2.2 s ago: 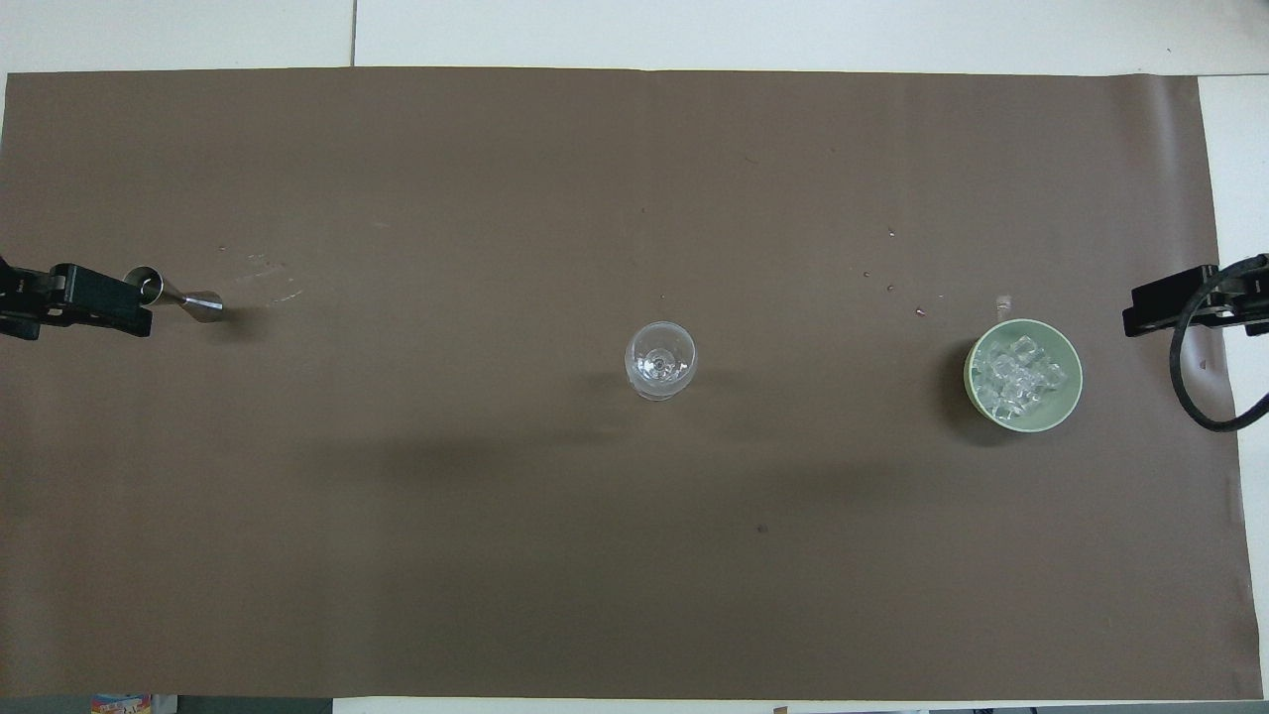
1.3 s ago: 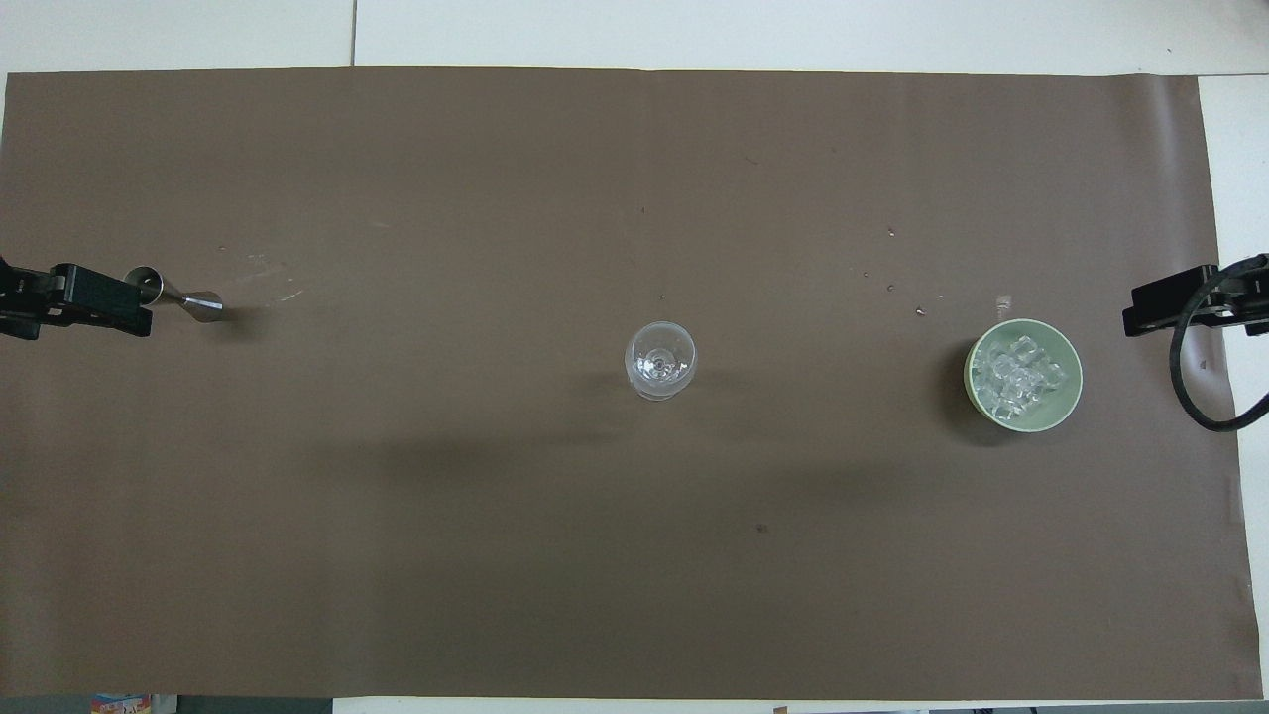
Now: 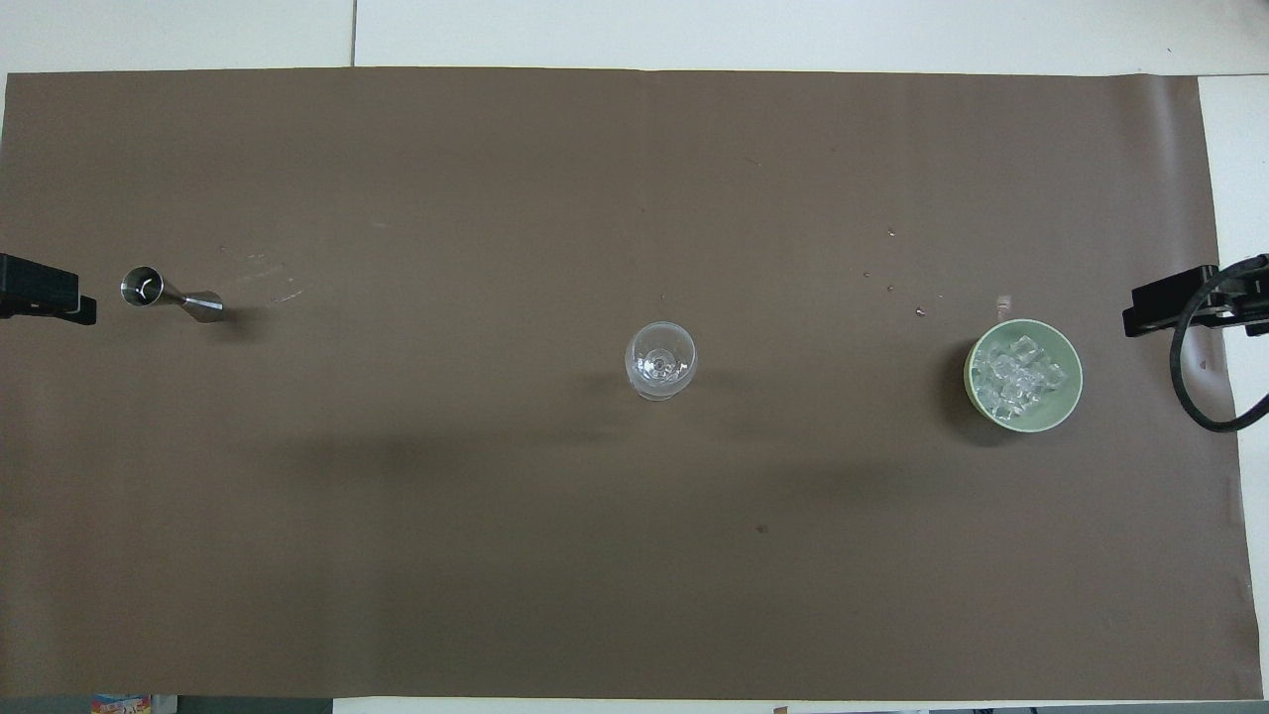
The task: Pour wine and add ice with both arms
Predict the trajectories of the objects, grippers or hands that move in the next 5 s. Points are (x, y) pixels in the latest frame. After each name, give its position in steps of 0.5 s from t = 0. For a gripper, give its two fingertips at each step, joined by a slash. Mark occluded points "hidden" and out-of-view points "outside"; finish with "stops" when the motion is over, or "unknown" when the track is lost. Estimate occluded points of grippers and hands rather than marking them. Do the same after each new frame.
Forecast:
robot's left gripper: (83, 311)/outside (97, 285)/outside (148, 222)/(57, 232) (172, 211)/(87, 221) (115, 214)/(59, 274) (81, 221)/(66, 301) (84, 257)/(86, 329) (121, 284)/(136, 350) (129, 286)/(153, 348) (155, 277)/(185, 339) (158, 261)/(193, 320)

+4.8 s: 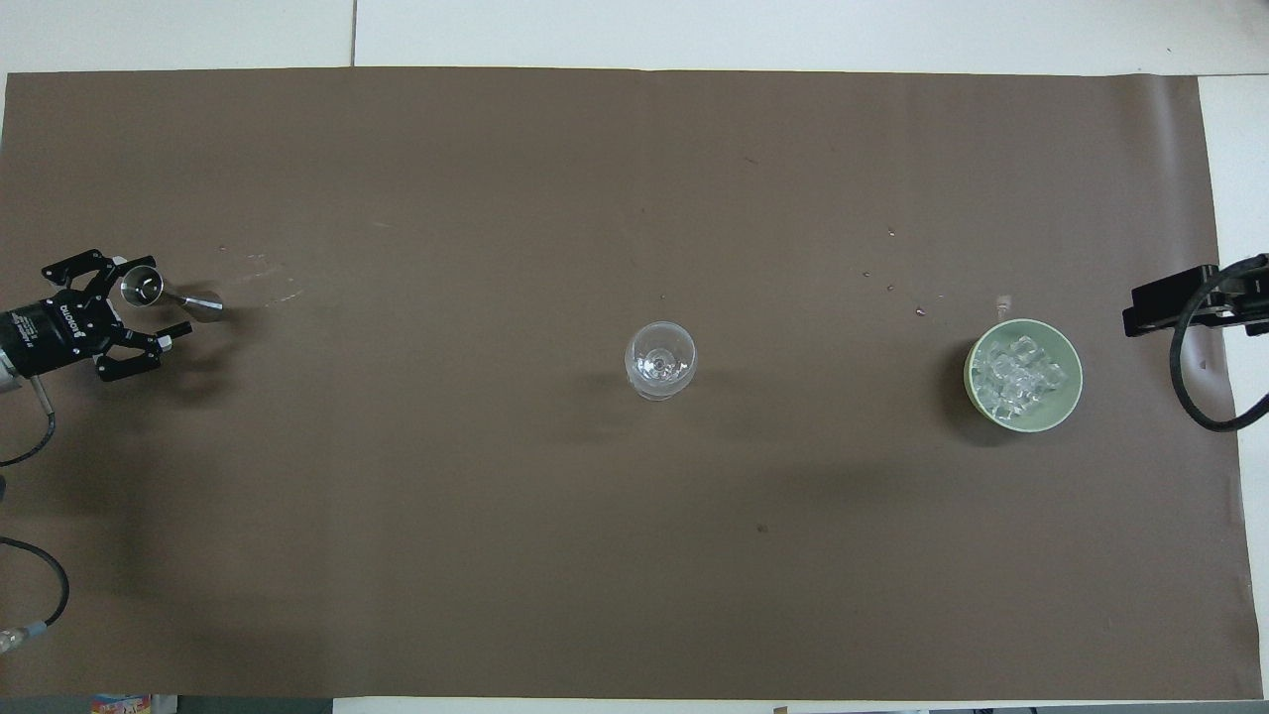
steel jigger: (172, 296) (172, 296) (161, 290) (154, 269) (241, 254) (367, 266) (464, 288) (549, 307) (596, 330) (606, 342) (611, 350)
robot's left gripper: (151, 261)/(186, 322) (171, 270)/(198, 315) (175, 282)/(183, 295) (148, 262)/(155, 278) (259, 249)/(264, 268) (389, 251)/(393, 270) (466, 292)/(467, 312) (536, 315)/(539, 335) (584, 332)/(584, 351) stops

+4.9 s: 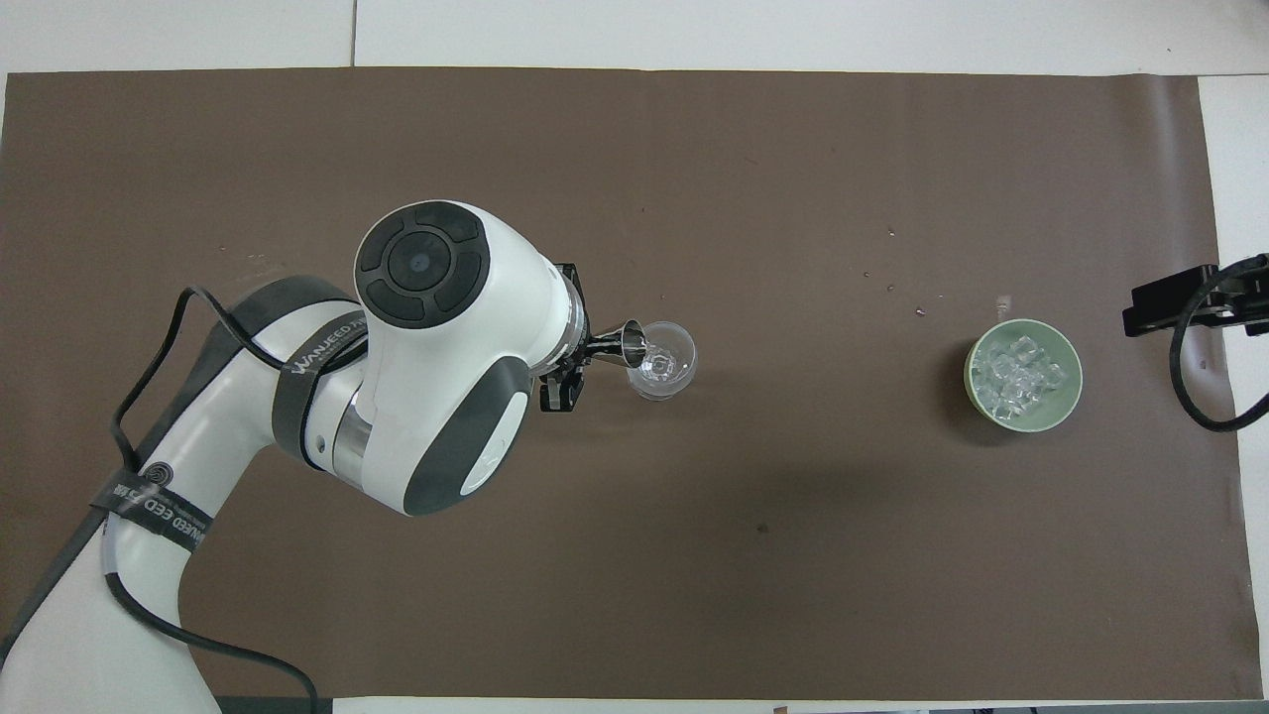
steel jigger: (611, 347) (611, 358) hidden hidden hidden hidden hidden hidden (460, 264) (336, 238) (245, 240)
robot's left gripper: (581, 335)/(580, 355) (574, 347)/(573, 367) (579, 347)/(577, 367) (573, 342)/(571, 362) (577, 341)/(575, 361) (586, 331)/(584, 351) (587, 333)/(586, 354) (561, 310)/(561, 332) (431, 260)/(430, 281) (325, 238)/(323, 259) (255, 237)/(253, 257)
robot's right gripper: (1250, 320)/(1135, 322) (1250, 320)/(1135, 322) (1250, 320)/(1135, 322) (1250, 320)/(1135, 322) (1250, 320)/(1135, 322) (1250, 320)/(1135, 322) (1250, 320)/(1135, 322) (1250, 320)/(1135, 322) (1248, 321)/(1133, 324) (1165, 316)/(1071, 339) (1082, 334)/(1011, 362)

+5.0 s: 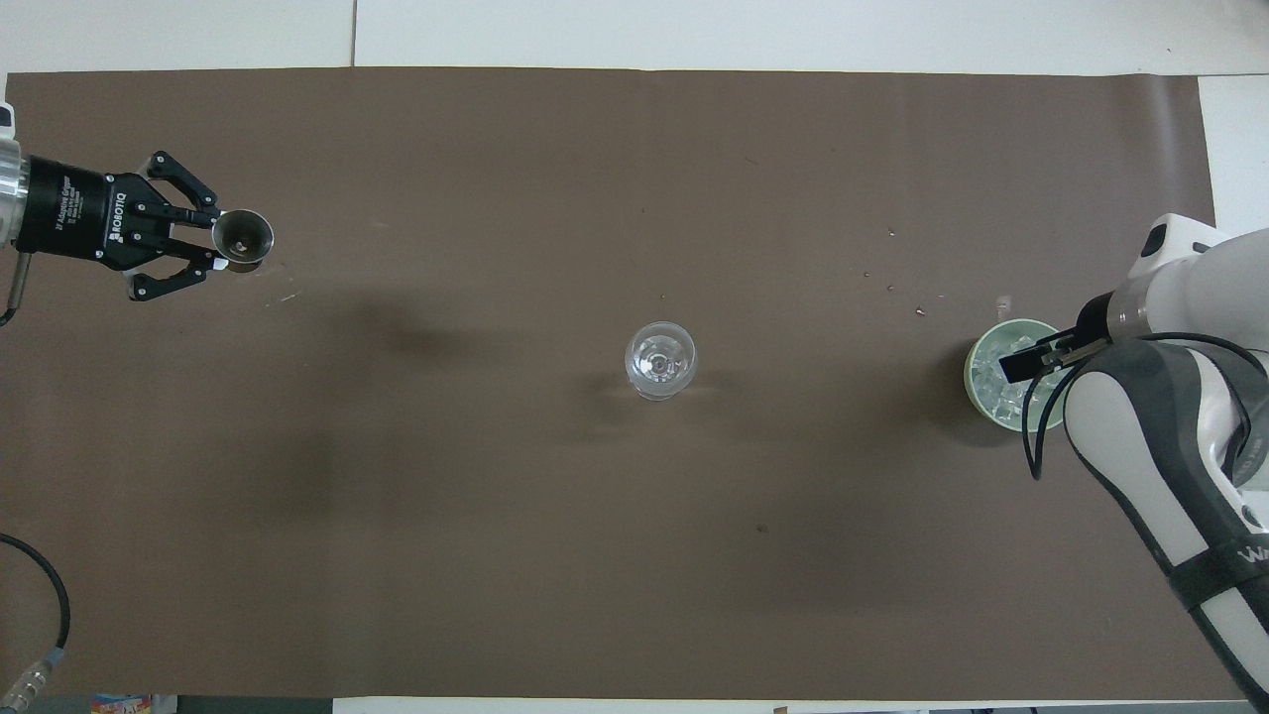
steel jigger: (242, 240) (191, 260) (139, 294) (152, 292) (164, 293) (173, 297) (175, 314) (170, 329) (170, 337) stops
robot's left gripper: (253, 238)/(251, 258) (209, 256)/(208, 275) (157, 288)/(158, 306) (172, 284)/(176, 301) (185, 287)/(190, 303) (189, 287)/(197, 302) (187, 311)/(196, 325) (176, 321)/(186, 334) (177, 323)/(190, 340) (135, 312)/(179, 364) (73, 323)/(113, 387)
robot's right gripper: (1081, 335)/(1009, 363) (1055, 348)/(994, 374) (1059, 357)/(1005, 380) (1053, 362)/(1002, 384) (1047, 368)/(1002, 388) (1042, 371)/(1002, 389) (1031, 375)/(1010, 385) (1029, 376)/(1013, 383) (1030, 374)/(1015, 380) (1057, 347)/(1041, 354) (1010, 307)/(990, 312)

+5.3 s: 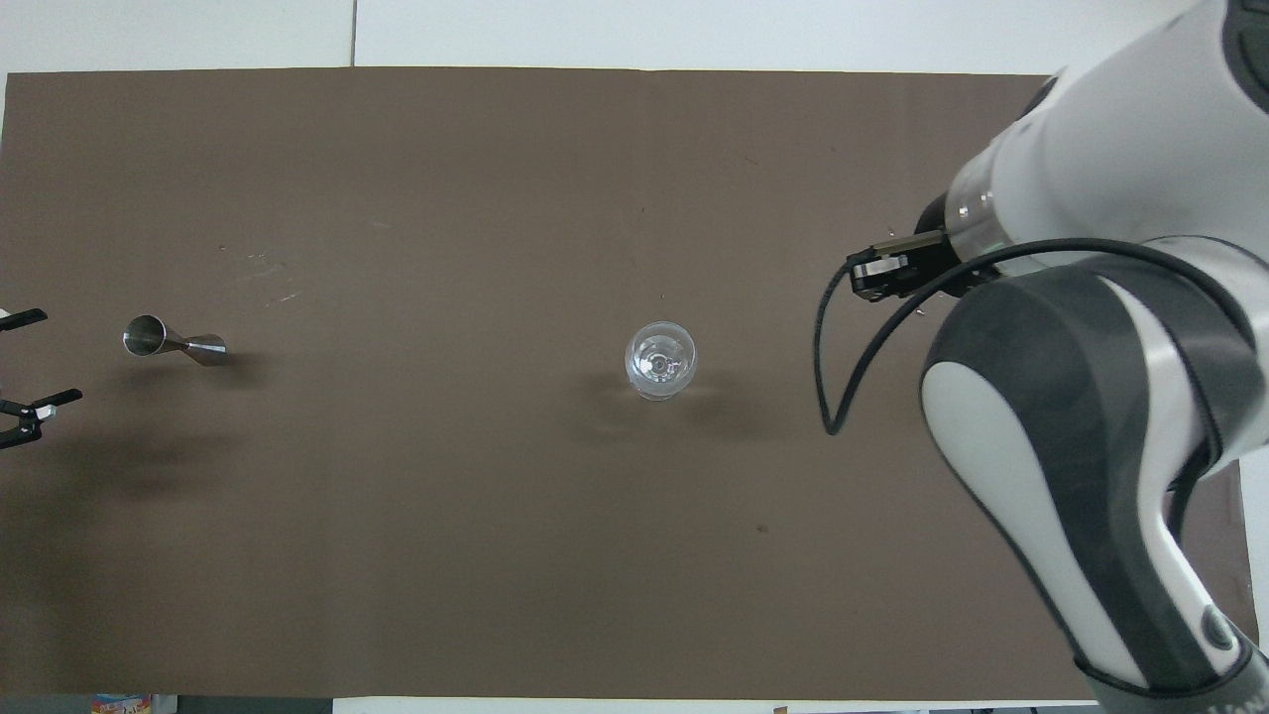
robot's left gripper: (36, 315)/(69, 389) (5, 275)/(25, 360) outside outside outside (36, 250)/outside (108, 264)/(1, 288) (167, 278)/(65, 296) stops
robot's right gripper: (896, 286)/(874, 290) (694, 316)/(672, 316) (672, 333)/(652, 333) (668, 355)/(647, 356) (674, 358)/(649, 358) (683, 353)/(650, 353) (819, 304)/(745, 297) (1076, 275)/(968, 276) (1261, 296)/(1141, 296) outside/(1192, 306) outside/(1201, 332)

